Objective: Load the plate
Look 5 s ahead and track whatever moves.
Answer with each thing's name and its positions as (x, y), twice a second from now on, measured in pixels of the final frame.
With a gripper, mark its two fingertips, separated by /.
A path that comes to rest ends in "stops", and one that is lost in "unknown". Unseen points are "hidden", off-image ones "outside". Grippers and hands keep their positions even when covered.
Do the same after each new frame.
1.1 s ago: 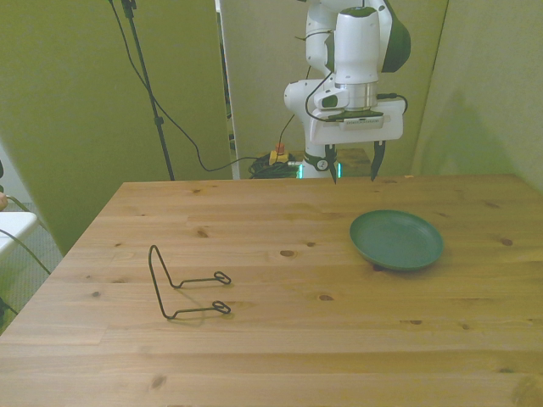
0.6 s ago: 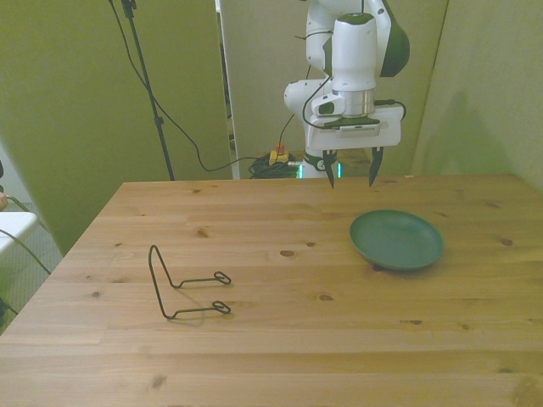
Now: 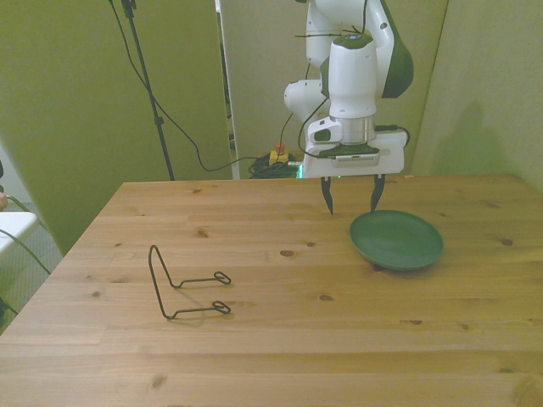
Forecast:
green plate: (396, 241) (396, 241) (396, 241) (396, 241) (396, 241) (397, 241) (402, 242) (397, 239) (363, 224) (328, 216) (292, 208)
robot gripper: (332, 215)/(372, 214) (329, 223)/(370, 222) (325, 231)/(366, 230) (348, 246)/(387, 241) (350, 246)/(385, 240) (351, 246)/(370, 243) (356, 246)/(363, 244) (351, 238)/(354, 237) (317, 216)/(321, 215) (279, 205)/(284, 205) (242, 195)/(247, 195)

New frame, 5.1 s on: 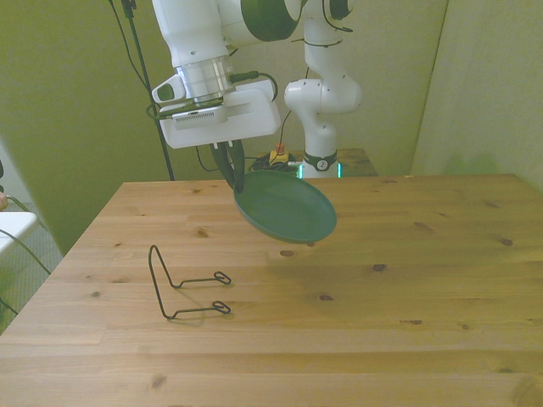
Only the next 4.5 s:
green plate: (285, 207) (272, 214) (259, 218) (231, 210) (185, 209) (185, 223) (186, 237) (186, 252) (185, 256) (182, 263)
robot gripper: (234, 192)/(239, 192) (223, 197)/(228, 197) (211, 195)/(216, 194) (185, 182)/(192, 180) (143, 174)/(150, 171) (146, 188)/(154, 185) (150, 202)/(158, 199) (154, 215)/(162, 213) (152, 220)/(161, 217) (145, 217)/(161, 222)

